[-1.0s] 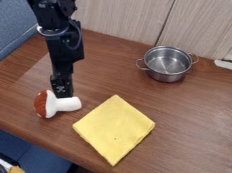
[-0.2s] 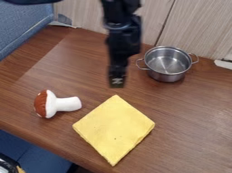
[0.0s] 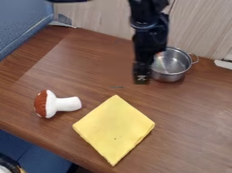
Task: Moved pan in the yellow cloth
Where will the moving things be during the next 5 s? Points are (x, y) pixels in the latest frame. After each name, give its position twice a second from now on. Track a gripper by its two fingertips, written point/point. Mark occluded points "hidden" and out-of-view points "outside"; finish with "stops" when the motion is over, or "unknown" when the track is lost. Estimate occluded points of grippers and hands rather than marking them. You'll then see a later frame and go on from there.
steel pan with two handles: (167, 64) (167, 64) (167, 64) (168, 61) (162, 58) (149, 47) (124, 75) (109, 103) (108, 111) stops
black robot gripper: (142, 83)/(144, 69) (161, 83)/(162, 67) (164, 84)/(166, 70) (164, 79)/(164, 74) (159, 75)/(159, 71) (144, 67)/(146, 62) (118, 102)/(120, 96) (104, 132)/(106, 126) (104, 144)/(107, 131) (99, 149)/(107, 124) (94, 135)/(101, 112)

